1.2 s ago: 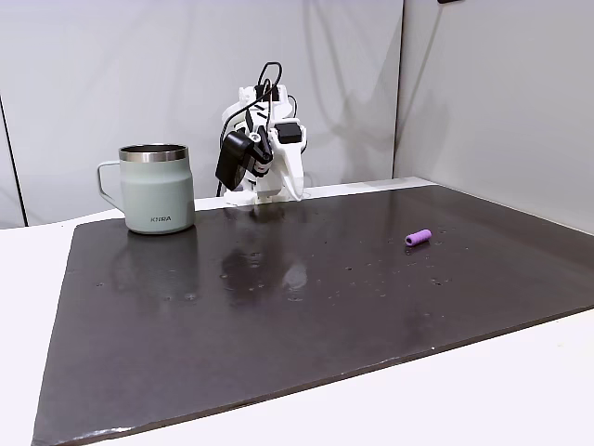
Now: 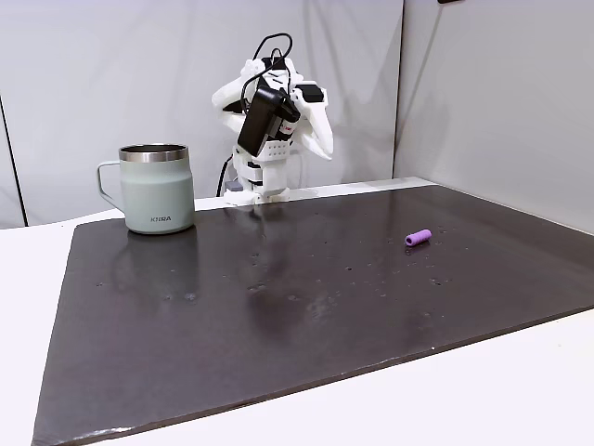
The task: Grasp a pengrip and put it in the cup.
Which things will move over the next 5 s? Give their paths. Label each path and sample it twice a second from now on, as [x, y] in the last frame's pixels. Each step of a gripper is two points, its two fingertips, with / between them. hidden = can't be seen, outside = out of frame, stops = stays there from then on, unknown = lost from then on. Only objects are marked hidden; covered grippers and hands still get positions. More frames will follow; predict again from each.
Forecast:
purple pen grip: [419, 238] [419, 238] [419, 238] [417, 237] [409, 234] [400, 231] [379, 213] [308, 136] [238, 108] [186, 106] hidden
white robot gripper: [329, 159]/[331, 155] [364, 160]/[374, 153] [391, 177]/[410, 172] [401, 212]/[429, 212] [396, 218]/[416, 219] [391, 225]/[404, 227] [373, 214]/[379, 218] [301, 136]/[308, 139] [232, 106]/[236, 109] [182, 104]/[185, 107] [157, 110]/[164, 111]

